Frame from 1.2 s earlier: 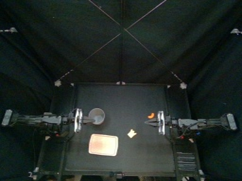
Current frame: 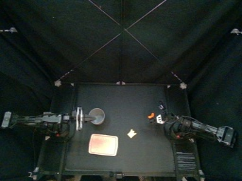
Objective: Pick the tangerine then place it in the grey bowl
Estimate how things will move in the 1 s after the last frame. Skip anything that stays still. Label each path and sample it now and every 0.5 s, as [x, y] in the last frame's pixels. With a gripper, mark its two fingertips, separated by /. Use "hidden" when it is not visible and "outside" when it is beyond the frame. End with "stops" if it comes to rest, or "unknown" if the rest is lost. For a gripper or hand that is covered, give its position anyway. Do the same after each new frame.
right gripper: [150, 122]/[150, 120] [154, 118]/[155, 116] [156, 115]/[159, 111]

